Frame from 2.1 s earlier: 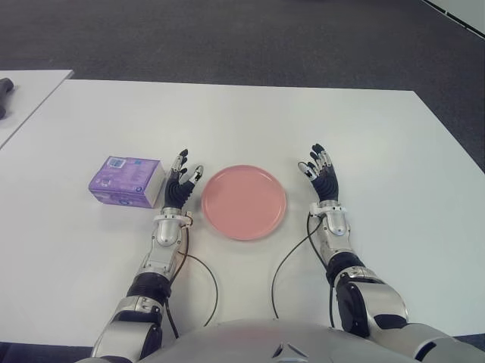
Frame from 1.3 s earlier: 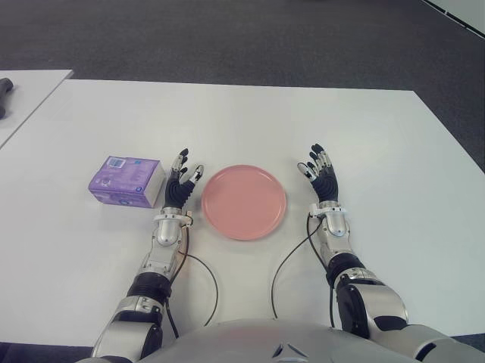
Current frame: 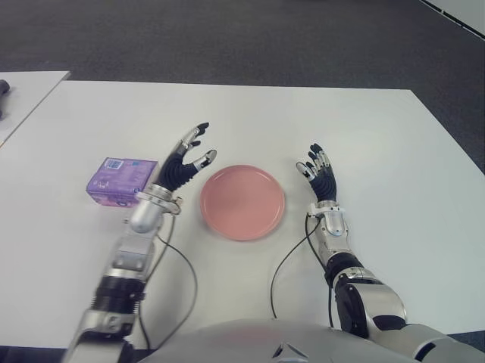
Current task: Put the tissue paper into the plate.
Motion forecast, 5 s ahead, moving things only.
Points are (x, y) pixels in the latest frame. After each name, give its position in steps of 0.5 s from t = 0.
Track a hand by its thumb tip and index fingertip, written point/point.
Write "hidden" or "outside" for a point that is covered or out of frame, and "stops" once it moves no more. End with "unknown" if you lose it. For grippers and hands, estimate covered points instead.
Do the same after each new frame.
left robot hand: (214, 152)/(207, 124) (199, 125)/(192, 92) (160, 134)/(153, 97) (120, 143)/(115, 102) (97, 155)/(94, 112) (98, 170)/(100, 129) (100, 185)/(106, 147) (115, 175)/(122, 137) (130, 167)/(136, 126) (138, 167)/(144, 126) (135, 177)/(143, 137)

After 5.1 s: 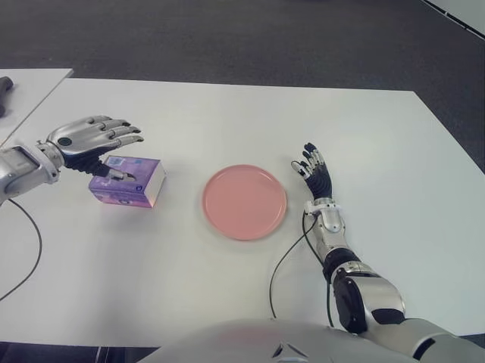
purple tissue pack: (127, 181) (127, 181) (127, 181) (128, 181) (128, 181) (129, 180) (131, 175) (134, 171) (137, 167) stops
left robot hand: (135, 178)/(142, 139) (134, 187)/(143, 148) (133, 195)/(143, 157) (133, 200)/(144, 162) (136, 200)/(145, 163) (138, 200)/(147, 162) (141, 196)/(148, 157) (142, 192)/(149, 152) (141, 189)/(151, 150) (140, 188)/(150, 152) (139, 186)/(149, 153)

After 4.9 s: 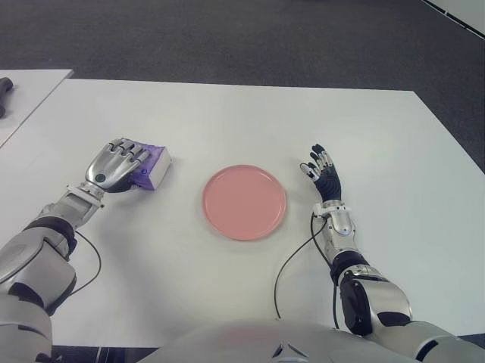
purple tissue pack: (138, 163) (136, 166) (139, 166) (150, 154) (197, 142) (245, 130) (253, 154) (252, 170) (248, 178) (247, 182) (246, 185)
left robot hand: (139, 186)/(149, 153) (141, 185)/(148, 154) (149, 184)/(153, 153) (160, 174)/(165, 141) (200, 162)/(211, 125) (241, 150)/(256, 109) (250, 171)/(269, 135) (252, 185)/(271, 152) (248, 193)/(267, 162) (246, 198)/(268, 166) (249, 202)/(270, 166)

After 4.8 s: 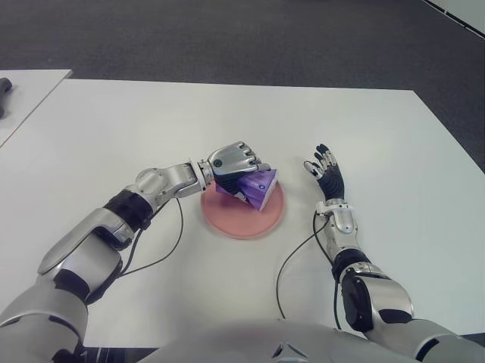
left robot hand: (247, 201)/(269, 167) (251, 203)/(271, 163) (253, 201)/(269, 160) (256, 196)/(267, 155) (236, 129)/(235, 90) (189, 81)/(173, 49) (158, 72)/(137, 48) (169, 103)/(147, 85) (196, 135)/(173, 116) (207, 149)/(185, 128) (207, 154)/(186, 133)

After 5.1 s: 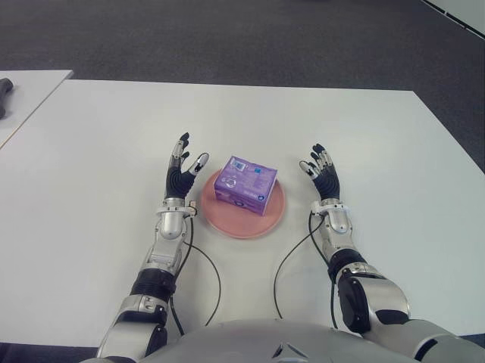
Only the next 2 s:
left robot hand: (207, 154)/(186, 134) (196, 157)/(177, 135) (192, 154)/(171, 134) stops

